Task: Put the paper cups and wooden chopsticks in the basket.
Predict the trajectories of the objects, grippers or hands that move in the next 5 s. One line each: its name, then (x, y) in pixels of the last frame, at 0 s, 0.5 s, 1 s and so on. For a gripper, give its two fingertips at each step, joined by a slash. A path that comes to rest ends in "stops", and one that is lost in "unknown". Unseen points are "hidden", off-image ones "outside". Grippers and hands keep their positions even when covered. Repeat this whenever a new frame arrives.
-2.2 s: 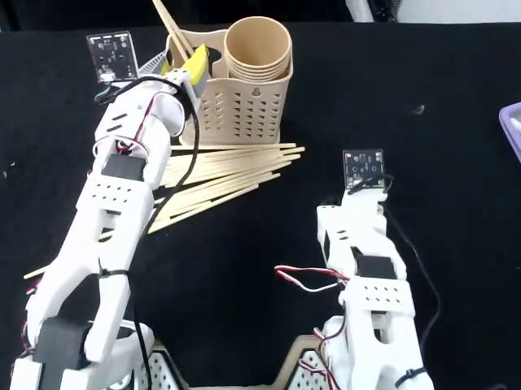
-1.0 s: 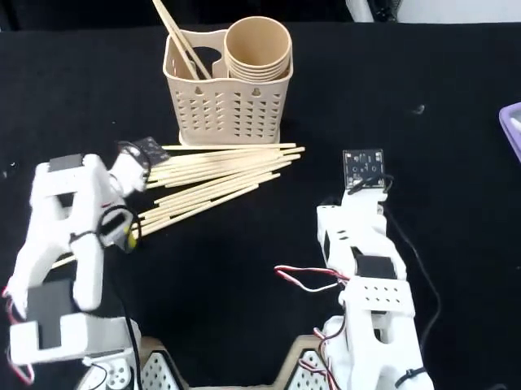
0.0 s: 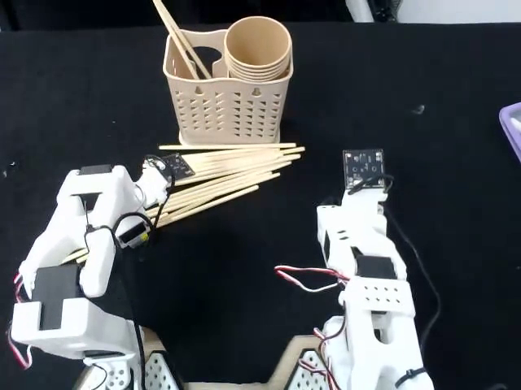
wooden chopstick: (99, 248) (121, 252) (145, 254) (149, 258) (148, 256) (145, 251) (128, 228) (130, 177) (127, 150) (117, 85) (143, 29)
wooden chopstick: (144, 231) (173, 238) (200, 245) (204, 252) (200, 248) (193, 238) (173, 211) (162, 145) (143, 83) (90, 41) hidden
wooden chopstick: (191, 214) (216, 230) (234, 241) (234, 248) stops
left gripper: (140, 232)/(144, 239) (162, 241)/(165, 249) (182, 247)/(190, 261) (163, 253)/(175, 278) (138, 254)/(146, 274) (138, 251)/(142, 261) (127, 228)/(131, 234) (124, 178)/(131, 182) (124, 148)/(134, 150) (116, 86)/(128, 82) (133, 20)/(145, 15)

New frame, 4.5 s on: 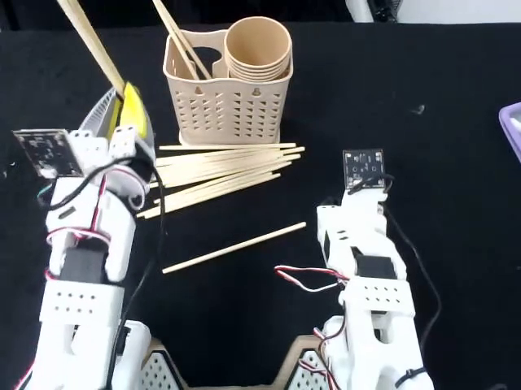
wooden chopstick: (117, 85) (143, 29) (175, 23) (183, 33) (186, 40) (180, 42) stops
wooden chopstick: (90, 41) hidden (174, 4) (178, 11) (183, 21) (194, 37) (192, 43) stops
left gripper: (116, 86)/(128, 82) (133, 20)/(145, 15) (167, 16)/(178, 12) (179, 32)/(191, 28) (186, 45)/(197, 41) (188, 44)/(212, 40) (166, 51)/(196, 46) (167, 116)/(192, 120) (174, 194)/(194, 210) (181, 258)/(196, 284) (183, 262)/(195, 287)

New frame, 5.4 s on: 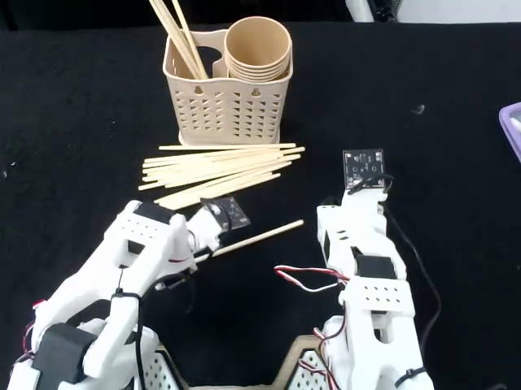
wooden chopstick: (204, 195) (204, 195) (204, 194) (203, 193) (203, 192) (204, 208) (206, 224) (208, 236) (208, 236) (209, 228) (205, 213)
wooden chopstick: (212, 196) (212, 196) (212, 194) (212, 193) (212, 191) (214, 210) (216, 230) (218, 245) (219, 243) (219, 230) (214, 212)
left gripper: (180, 263)/(185, 274) (156, 223)/(161, 231) (158, 217)/(163, 226) (161, 211)/(165, 220) (163, 205)/(167, 215) (167, 218)/(174, 234) (172, 231)/(181, 252) (176, 242)/(186, 267) (179, 241)/(189, 263) (191, 234)/(195, 244) (183, 223)/(188, 232)

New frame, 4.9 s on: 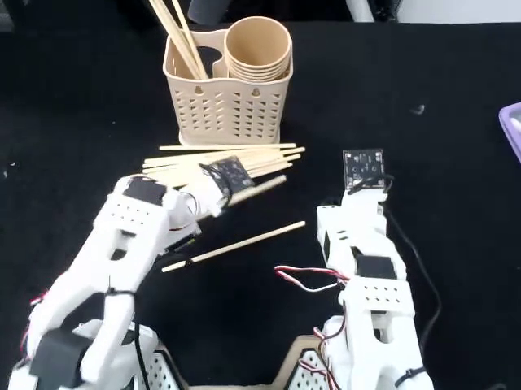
wooden chopstick: (207, 211) (200, 222) (194, 232) (194, 232) (194, 232) (185, 232) (177, 231) (176, 240) (177, 252) (183, 247) (189, 241)
wooden chopstick: (214, 210) (212, 224) (211, 238) (211, 238) (211, 238) (201, 231) (192, 225) (191, 237) (192, 254) (194, 251) (196, 248)
left gripper: (183, 221)/(187, 228) (183, 231)/(190, 246) (182, 241)/(193, 264) (187, 235)/(194, 253) (187, 237)/(193, 251) (181, 233)/(186, 245) (175, 228)/(179, 239) (171, 238)/(178, 256) (168, 252)/(178, 280) (176, 250)/(184, 271) (184, 247)/(190, 263)

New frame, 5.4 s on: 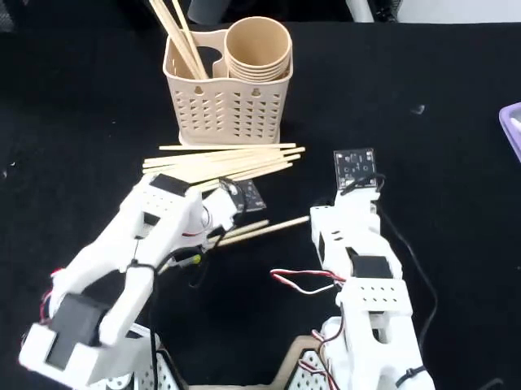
wooden chopstick: (237, 239) (223, 225) (210, 210) (221, 188) (243, 164) (250, 141) (253, 113) (219, 67) (145, 25) (167, 14) (178, 23)
wooden chopstick: (194, 237) (180, 225) (167, 213) (177, 193) (199, 199) (197, 213) (200, 225) (217, 232) stops
wooden chopstick: (197, 245) (185, 230) (173, 214) (184, 192) (208, 189) (213, 174) (217, 153) (204, 104) (166, 56) (179, 37) (184, 41)
left gripper: (190, 245)/(195, 256) (178, 231)/(182, 241) (165, 217)/(169, 227) (175, 197)/(180, 206) (205, 187)/(212, 193) (210, 179)/(220, 185) (213, 161)/(225, 167) (198, 103)/(215, 107) (154, 43)/(174, 39) (164, 21)/(183, 16) (171, 29)/(195, 24)

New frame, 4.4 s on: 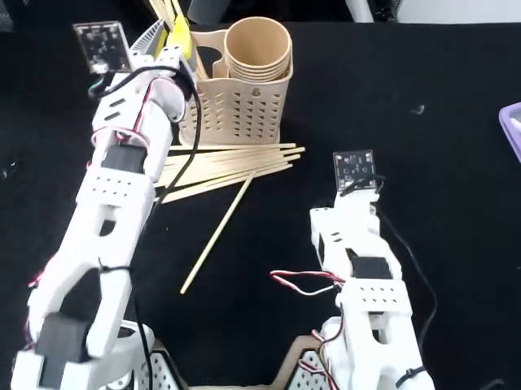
wooden chopstick: (165, 12) (176, 21) (187, 30) (207, 41) (204, 44) (199, 45) stops
wooden chopstick: (217, 232) (217, 232) (217, 232) (217, 232) (217, 232) (217, 232) (217, 232) (217, 232) (217, 232) (220, 235) (226, 239)
wooden chopstick: (177, 37) (183, 40) (189, 43) stops
wooden chopstick: (225, 184) (225, 184) (225, 184) (225, 184) (225, 184) (225, 184) (225, 184) (225, 184) (225, 184) (225, 192) (223, 204)
wooden chopstick: (228, 179) (228, 179) (228, 179) (228, 179) (228, 179) (228, 179) (228, 179) (228, 179) (228, 179) (227, 186) (226, 199)
left gripper: (163, 19)/(181, 15) (169, 28)/(193, 22) (176, 36)/(204, 30) (173, 42)/(205, 36) (167, 30)/(201, 24) (168, 154)/(195, 168) (175, 198)/(197, 220) (170, 198)/(188, 223) (163, 190)/(178, 215) (165, 199)/(178, 221) (168, 215)/(177, 230)

